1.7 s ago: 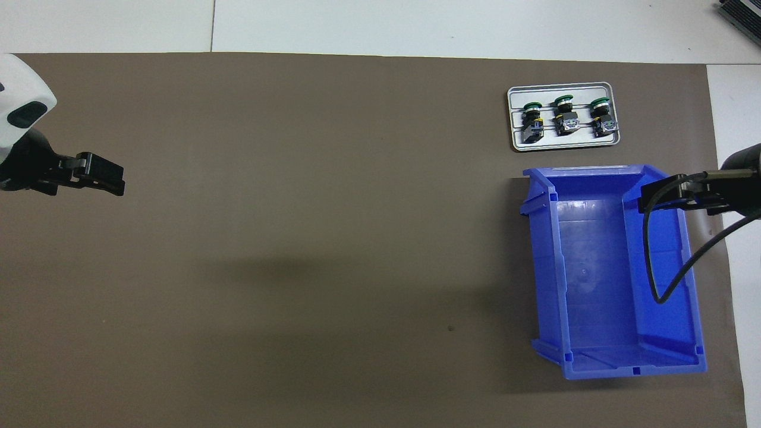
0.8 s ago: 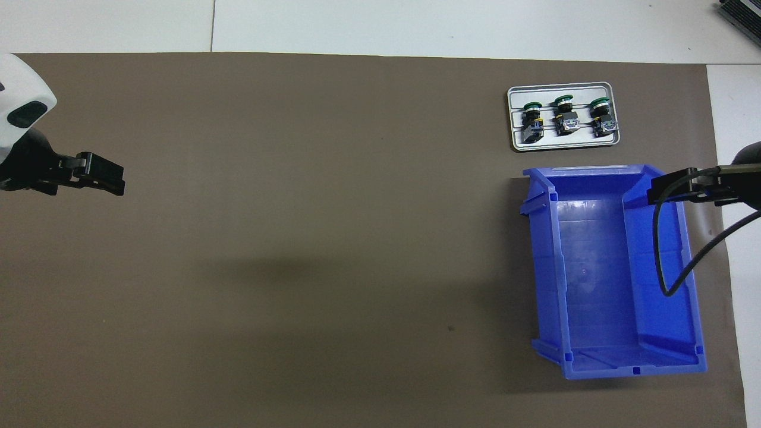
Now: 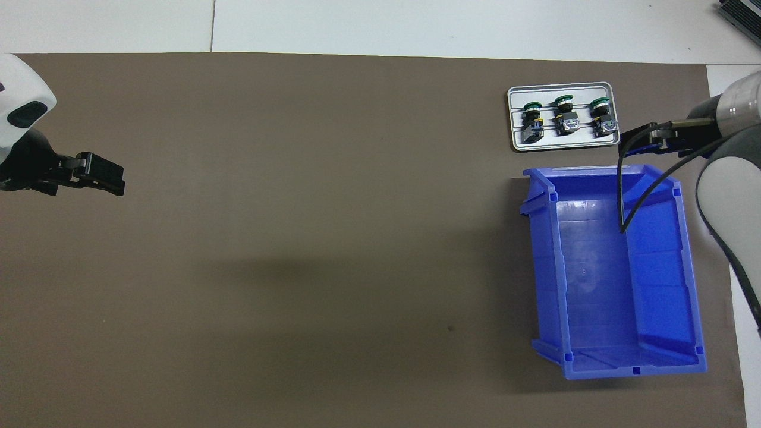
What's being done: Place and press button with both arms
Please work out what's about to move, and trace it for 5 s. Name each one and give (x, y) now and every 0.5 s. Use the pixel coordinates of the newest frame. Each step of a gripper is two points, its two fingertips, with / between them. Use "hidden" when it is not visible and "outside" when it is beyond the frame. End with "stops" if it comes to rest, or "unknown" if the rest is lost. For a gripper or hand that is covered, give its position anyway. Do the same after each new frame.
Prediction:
robot's right gripper: (679, 147)/(623, 148) (638, 104)/(589, 106) (607, 103)/(566, 106) (604, 107)/(568, 112) (597, 110)/(563, 116) (589, 121)/(559, 127) (583, 117)/(567, 121) (586, 101)/(567, 100) (520, 119)/(502, 111) (438, 156)/(426, 139) (371, 206)/(365, 187)

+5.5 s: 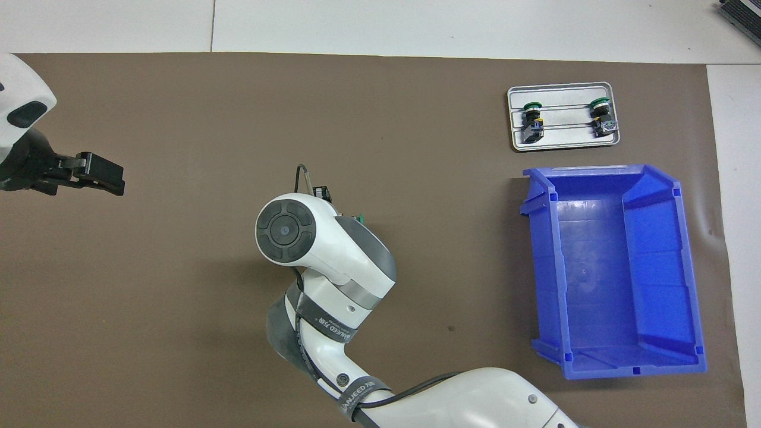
green-capped push button: (342, 221) (341, 236) stops
robot's left gripper: (116, 187)/(52, 187) (116, 187)/(52, 187) (116, 187)/(52, 187) (116, 187)/(52, 187) (116, 187)/(52, 187) (116, 187)/(52, 187) (116, 187)/(52, 187) (122, 188)/(58, 187) (127, 188)/(63, 185) (177, 193)/(131, 157) (232, 240)/(215, 187)
robot's right gripper: (337, 232)/(335, 213) (332, 245)/(331, 227) (333, 253)/(331, 222) (348, 233)/(344, 188) (412, 209)/(396, 160) (510, 188)/(479, 143) (614, 195)/(564, 160) (677, 193)/(616, 179) (703, 196)/(638, 187) (709, 197)/(644, 189) (702, 197)/(637, 189)

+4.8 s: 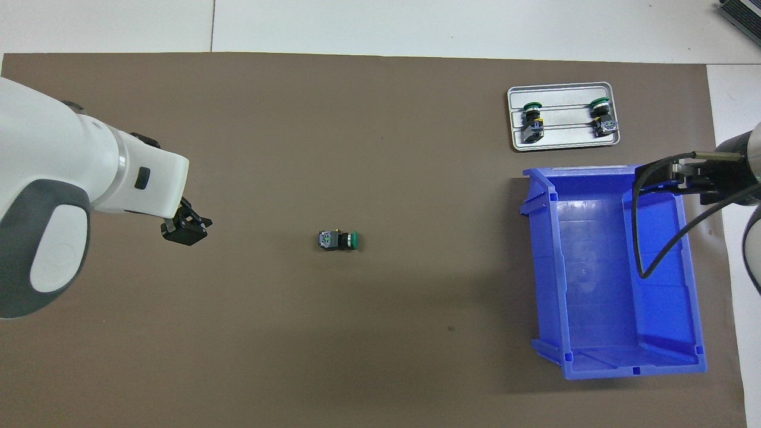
robot's left gripper: (202, 220)/(174, 171) (278, 251)/(267, 198) (330, 259)/(323, 210) (356, 267)/(350, 225) (357, 265)/(352, 225) (356, 257)/(353, 223) (354, 252)/(351, 225) (345, 237)/(343, 224) (325, 218)/(320, 205) (243, 206)/(238, 192) (199, 201)/(195, 187)

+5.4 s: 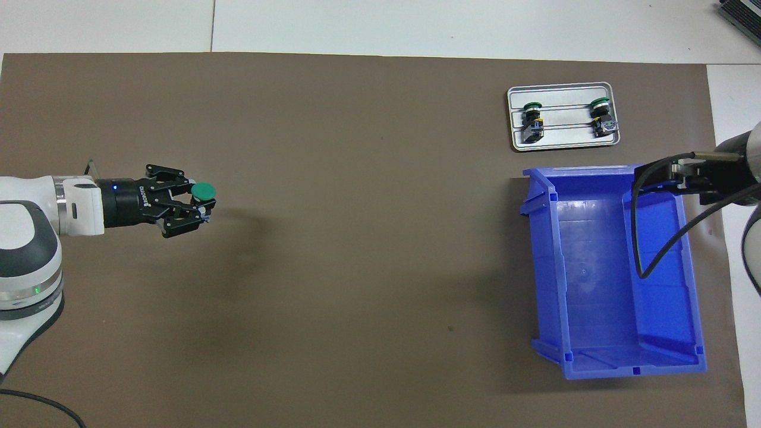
green-capped push button: (204, 197) (230, 217) (264, 226) (283, 214) (290, 209) (293, 214) (293, 211) (294, 212) stops
robot's left gripper: (214, 201)/(208, 188) (239, 217)/(233, 204) (271, 231)/(265, 217) (296, 212)/(289, 200) (299, 206)/(291, 194) (303, 212)/(295, 200) (305, 224)/(290, 199) (305, 236)/(285, 202) (308, 239)/(288, 204) (292, 233)/(270, 199) (238, 216)/(215, 185)

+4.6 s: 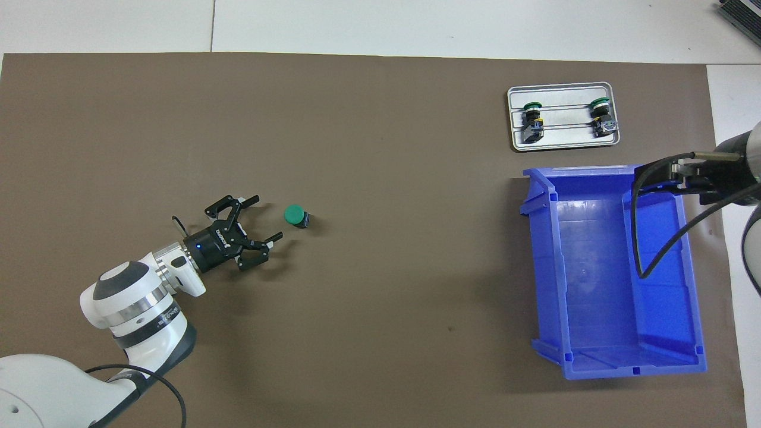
robot's left gripper: (279, 230)/(257, 197) (226, 202)/(203, 171) (222, 140)/(195, 116) (237, 129)/(202, 112) (270, 154)/(222, 142) (281, 176)/(262, 171) (290, 210)/(290, 210) (298, 224)/(298, 224) stops

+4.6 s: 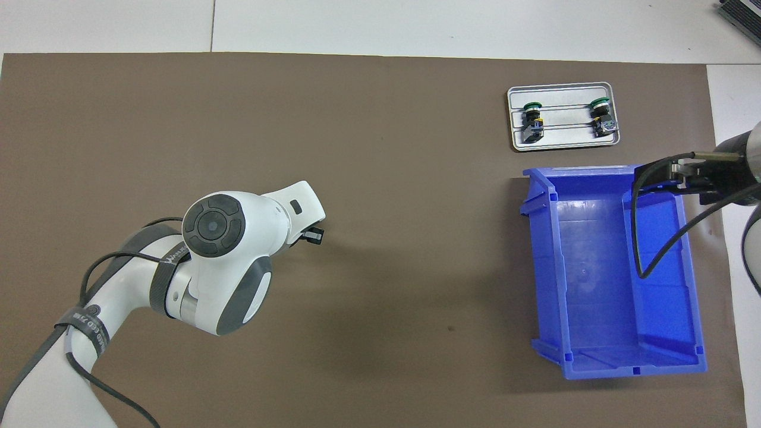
robot's left gripper: (301, 226)/(301, 226) (302, 223)/(296, 222) (285, 203)/(274, 200) (203, 195)/(189, 193) (130, 184)/(89, 179) (123, 180)/(59, 169) (123, 177)/(59, 168) (115, 190)/(50, 182) (108, 199)/(43, 193) stops
robot's right gripper: (702, 197)/(637, 189) (702, 197)/(637, 189) (702, 197)/(637, 189) (702, 197)/(637, 189) (702, 197)/(637, 189) (702, 197)/(637, 189) (698, 199)/(633, 193) (618, 195)/(555, 188) (506, 206)/(450, 192) (415, 202)/(365, 185) (364, 207)/(319, 192)

